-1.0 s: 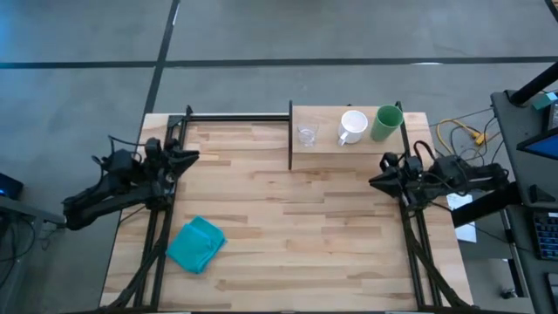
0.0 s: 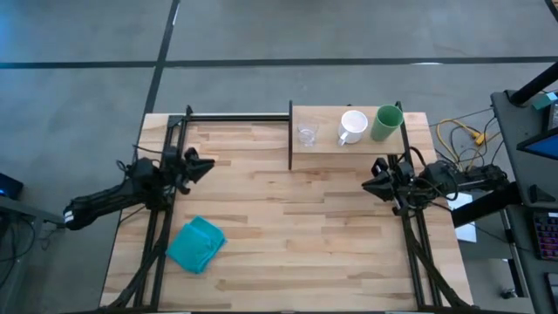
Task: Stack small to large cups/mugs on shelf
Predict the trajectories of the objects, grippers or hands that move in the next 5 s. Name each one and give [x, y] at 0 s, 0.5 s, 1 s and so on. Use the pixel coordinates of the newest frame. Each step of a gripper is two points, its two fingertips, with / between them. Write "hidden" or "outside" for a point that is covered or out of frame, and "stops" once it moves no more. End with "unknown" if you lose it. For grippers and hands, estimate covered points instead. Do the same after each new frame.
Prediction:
robot's left gripper: [217, 163]/[216, 166] [220, 166]/[220, 169] [222, 170]/[222, 173] stops
robot's right gripper: [363, 187]/[362, 185] [355, 187]/[354, 185] [351, 190]/[351, 189] stops

